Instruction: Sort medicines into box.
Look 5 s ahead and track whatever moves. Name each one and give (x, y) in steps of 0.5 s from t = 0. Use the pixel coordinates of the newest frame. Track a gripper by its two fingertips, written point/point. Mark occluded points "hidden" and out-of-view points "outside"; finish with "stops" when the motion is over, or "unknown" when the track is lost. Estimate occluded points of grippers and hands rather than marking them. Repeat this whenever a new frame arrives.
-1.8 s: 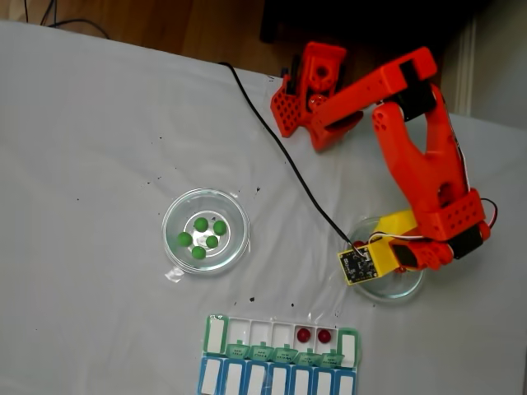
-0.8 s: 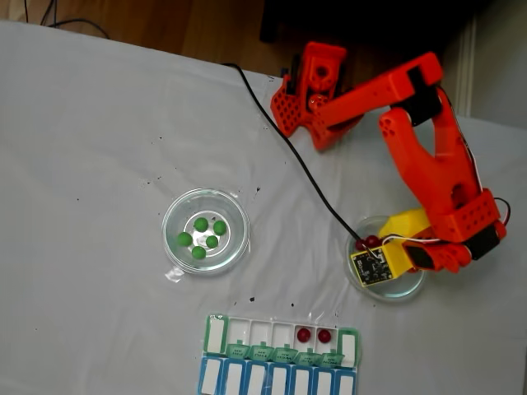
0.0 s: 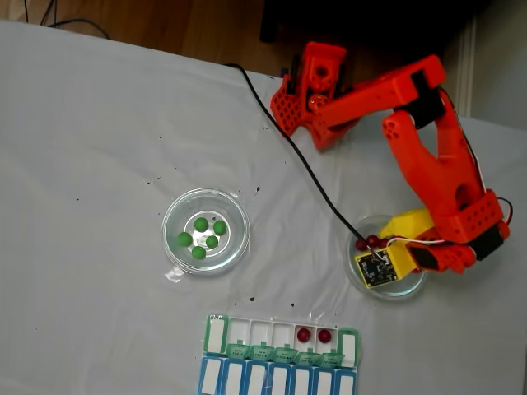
robot gripper: (381, 235)/(390, 252) (382, 237)/(390, 252) (387, 244)/(392, 259) (359, 262)/(361, 277) (312, 282)/(310, 297) (292, 299)/(289, 314) (286, 319)/(283, 335) (288, 323)/(285, 343) (289, 323)/(286, 348) (315, 300)/(315, 326) (358, 262)/(361, 287)

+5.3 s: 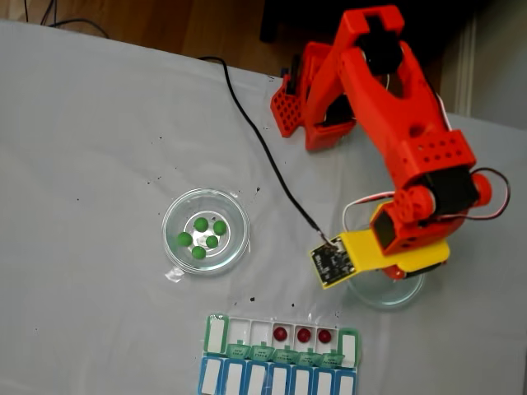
robot gripper: (383, 239)/(390, 263) (393, 216)/(405, 242) (383, 221)/(396, 249) (373, 226)/(388, 253) (372, 231)/(386, 257) (370, 235)/(384, 260) (370, 236)/(383, 260) (372, 234)/(385, 260) (372, 233)/(384, 258) (371, 234)/(381, 258) (373, 235)/(379, 257)

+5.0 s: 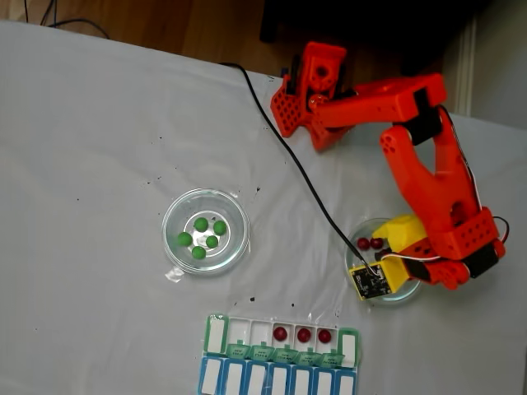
robot gripper: (373, 235)/(379, 257) (374, 235)/(379, 255) (374, 236)/(379, 253) (373, 236)/(378, 252) (372, 240)/(378, 256) (363, 254)/(366, 270) (322, 279)/(322, 296) (299, 290)/(297, 306) (275, 300)/(272, 316) (261, 309)/(257, 325) (260, 316)/(256, 332)

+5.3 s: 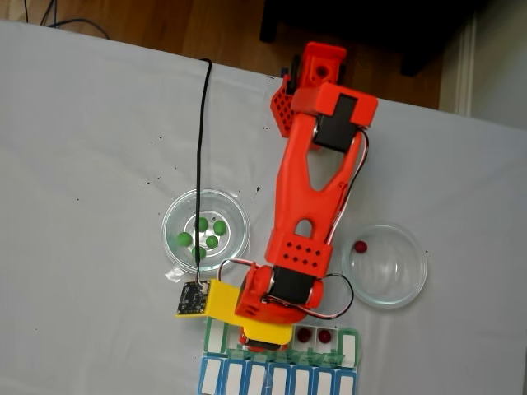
robot gripper: (260, 320)/(256, 336) (271, 315)/(267, 331) (279, 313)/(275, 329) (276, 319)/(273, 334) (274, 323)/(270, 338) (272, 323)/(269, 339) (270, 324)/(266, 340) (267, 325)/(263, 342) (265, 326)/(261, 345) (267, 327)/(263, 355) (268, 328)/(264, 364)

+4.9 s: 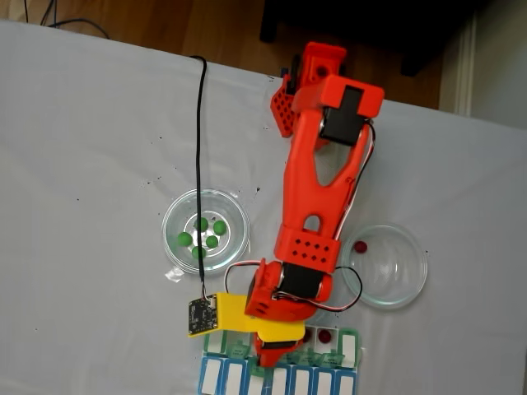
robot gripper: (268, 328)/(264, 364) (268, 328)/(264, 363) (274, 303)/(272, 329) (330, 262)/(336, 296) (376, 225)/(392, 260) (367, 230)/(393, 263) (362, 232)/(387, 263) (361, 235)/(390, 265) (356, 239)/(385, 267) (354, 240)/(384, 267) (357, 239)/(380, 263)

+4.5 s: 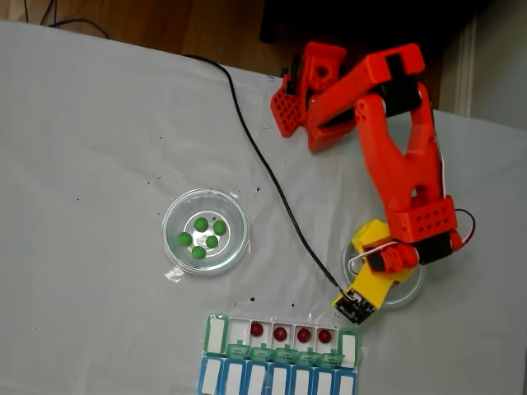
robot gripper: (354, 240)/(384, 267) (357, 239)/(380, 263) (359, 239)/(376, 258) (361, 242)/(373, 257) (362, 243)/(374, 257) (365, 241)/(375, 255) (368, 237)/(376, 251) (320, 258)/(320, 273) (274, 279)/(269, 294) (244, 305)/(239, 321) (239, 314)/(234, 330)

